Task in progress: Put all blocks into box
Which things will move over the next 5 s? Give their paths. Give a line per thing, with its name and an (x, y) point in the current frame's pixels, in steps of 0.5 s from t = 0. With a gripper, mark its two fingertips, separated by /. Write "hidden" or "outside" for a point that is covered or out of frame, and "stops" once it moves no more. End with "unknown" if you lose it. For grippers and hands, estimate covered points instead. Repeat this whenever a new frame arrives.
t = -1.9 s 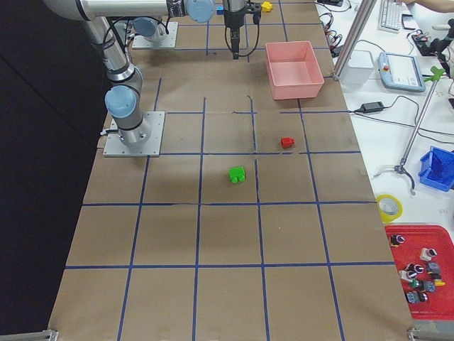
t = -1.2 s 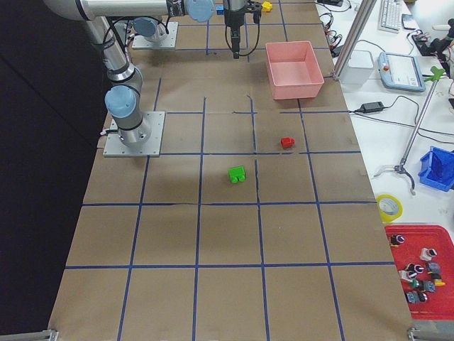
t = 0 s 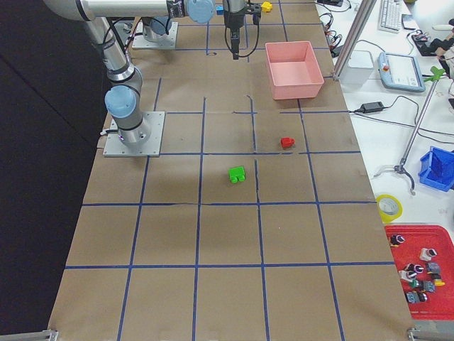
green block: (237, 174) (237, 174) (237, 174) (237, 174) (237, 174) (237, 174) (237, 174) (237, 174) (237, 174) (238, 173) (255, 139)
robot's left gripper: outside outside outside (229, 1)/(229, 7) (228, 9)/(228, 15) (227, 12)/(227, 18) (228, 14)/(227, 19) (229, 10)/(229, 14) outside outside outside
robot's right gripper: (237, 47)/(236, 60) (237, 49)/(237, 62) (240, 64)/(242, 78) (241, 97)/(244, 114) (248, 127)/(253, 145) (242, 156)/(247, 173) (238, 164)/(242, 182) (237, 169)/(241, 186) (237, 173)/(240, 185) (237, 172)/(240, 183) (239, 156)/(242, 169)

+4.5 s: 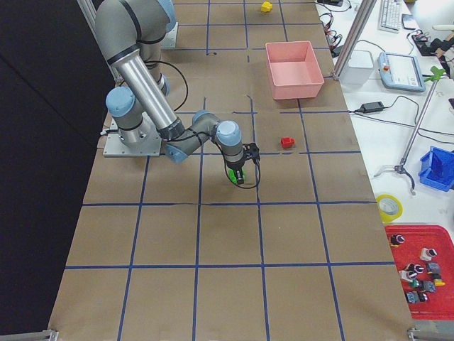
green block: (237, 174) (254, 140) (271, 106) (284, 80) (285, 79) stops
robot's left gripper: outside outside (293, 20)/(296, 25) (295, 47)/(298, 53) (296, 36)/(301, 45) (291, 2)/(296, 9) outside outside outside outside outside
robot's right gripper: (237, 172)/(240, 184) (239, 157)/(242, 170) (260, 112)/(268, 123) (285, 69)/(296, 76) (292, 53)/(302, 60) (289, 52)/(303, 62) (287, 78)/(300, 91) (280, 114)/(287, 130) (283, 131)/(287, 145) (284, 137)/(288, 151) (286, 140)/(289, 150)

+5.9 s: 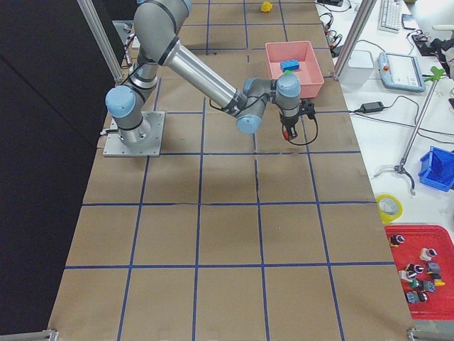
red block: (289, 134) (291, 103) (294, 72) (289, 68) hidden hidden hidden (273, 72) stops
yellow block: (266, 7) (266, 7) (266, 7) (266, 7) hidden hidden hidden hidden (286, 11) (290, 28) (294, 45)
robot's left gripper: (262, 6)/(274, 9) (260, 10)/(272, 12) (260, 12)/(272, 15) (261, 12)/(272, 15) (264, 12)/(272, 14) (267, 3)/(275, 4) outside (281, 1)/(285, 6) (286, 27)/(287, 33) (290, 49)/(291, 55) (295, 53)/(296, 60)
robot's right gripper: (289, 124)/(291, 130) (289, 87)/(292, 93) (291, 69)/(293, 74) (289, 62)/(291, 73) (279, 63)/(280, 79) (273, 65)/(273, 80) (260, 46)/(260, 61) (249, 34)/(250, 46) stops

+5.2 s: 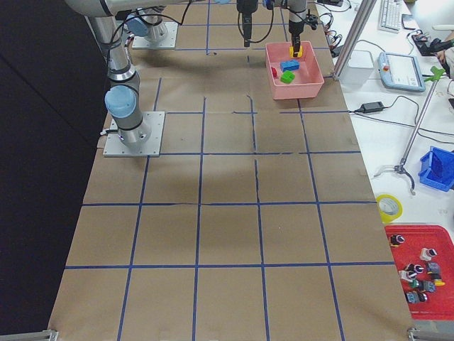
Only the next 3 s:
yellow block: (296, 51) (301, 63) (304, 71) stops
robot's left gripper: (297, 50)/(299, 58) (287, 32)/(289, 41) (267, 14)/(268, 23) outside/(249, 3) outside stops

